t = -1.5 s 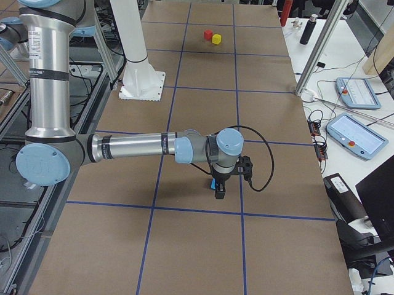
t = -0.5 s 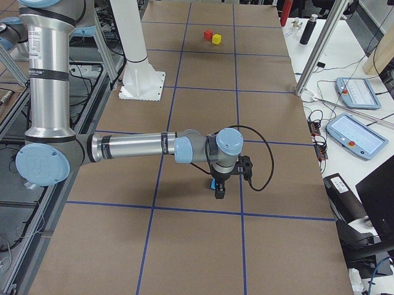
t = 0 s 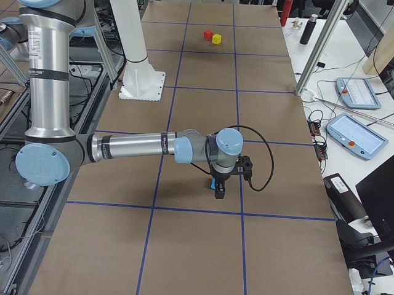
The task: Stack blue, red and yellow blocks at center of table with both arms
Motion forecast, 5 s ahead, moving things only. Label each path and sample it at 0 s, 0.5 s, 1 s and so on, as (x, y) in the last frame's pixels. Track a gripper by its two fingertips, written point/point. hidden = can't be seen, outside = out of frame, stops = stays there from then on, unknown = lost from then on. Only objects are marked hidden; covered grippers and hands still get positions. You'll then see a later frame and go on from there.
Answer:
blue block: (217, 184) (217, 184) (217, 184) (217, 184) (217, 184) (217, 184) (217, 184) (217, 184) (218, 179) (225, 151) (229, 123)
robot's right gripper: (216, 175)/(217, 195) (216, 175)/(217, 195) (216, 175)/(217, 195) (215, 179)/(218, 198) (214, 176)/(217, 196) (218, 174)/(218, 192) (222, 170)/(220, 186) (222, 173)/(219, 189) (220, 178)/(219, 189) (228, 158)/(226, 167) (234, 117)/(231, 125)

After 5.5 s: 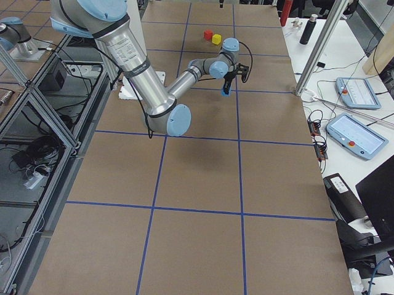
blue block: (226, 92) (222, 87) (219, 84) stops
robot's right gripper: (229, 87)/(227, 93) (223, 79)/(222, 85) (221, 81)/(220, 87) (220, 83)/(220, 88) (221, 84)/(220, 89) (221, 84)/(220, 90) (221, 84)/(220, 89) (220, 84)/(220, 89) (220, 84)/(220, 89) (221, 81)/(220, 90) (222, 76)/(222, 85)

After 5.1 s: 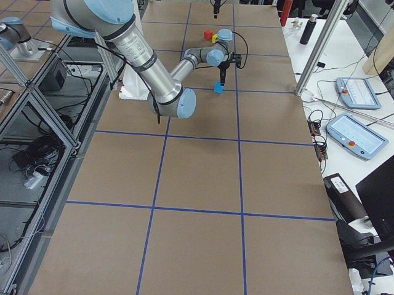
red block: (208, 35) (208, 35) (208, 35) (208, 35) (208, 35) (208, 34) (207, 33) (209, 43) (213, 61) (216, 68) (218, 75)
robot's left gripper: (218, 13)/(215, 17) (212, 21)/(206, 25) (211, 25)/(204, 29) (211, 30)/(204, 33) (212, 31)/(205, 35) (211, 33)/(206, 36) (209, 30)/(206, 33) (207, 42)/(207, 45) (216, 60)/(216, 65) (220, 71)/(220, 76) (221, 74)/(220, 80)
robot's right gripper: (222, 75)/(222, 85) (223, 81)/(223, 91) (223, 88)/(223, 99) (223, 91)/(222, 102) (222, 92)/(222, 103) (222, 92)/(222, 103) (223, 93)/(222, 104) (227, 108)/(227, 121) (230, 135)/(231, 150) (229, 142)/(229, 157) (229, 142)/(229, 157)

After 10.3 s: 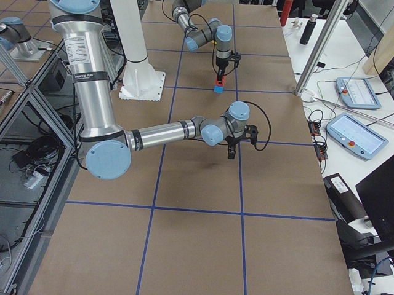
robot's left gripper: (222, 78)/(220, 83) (222, 78)/(220, 83) (222, 78)/(220, 83) (222, 78)/(220, 84) (222, 73)/(219, 82) (216, 52)/(212, 60) (222, 32)/(217, 39) (225, 29)/(220, 35) (223, 30)/(218, 36) stops

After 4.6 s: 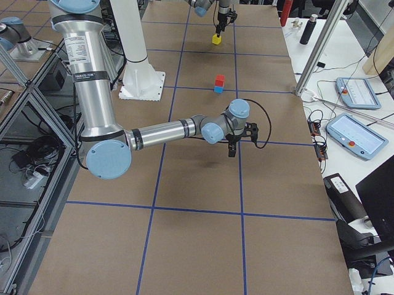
yellow block: (217, 39) (217, 39) (217, 39) (217, 39) (218, 42) (220, 46) (223, 52) (225, 61) (223, 67) (221, 73) (220, 74)
robot's left gripper: (223, 31)/(218, 37) (221, 34)/(216, 39) (220, 36)/(215, 41) (219, 36)/(214, 41) (218, 37)/(215, 40) (221, 38)/(218, 41) (224, 49)/(222, 52) (227, 59)/(225, 64) (227, 66)/(225, 70) (222, 69)/(220, 74) (222, 70)/(220, 75)

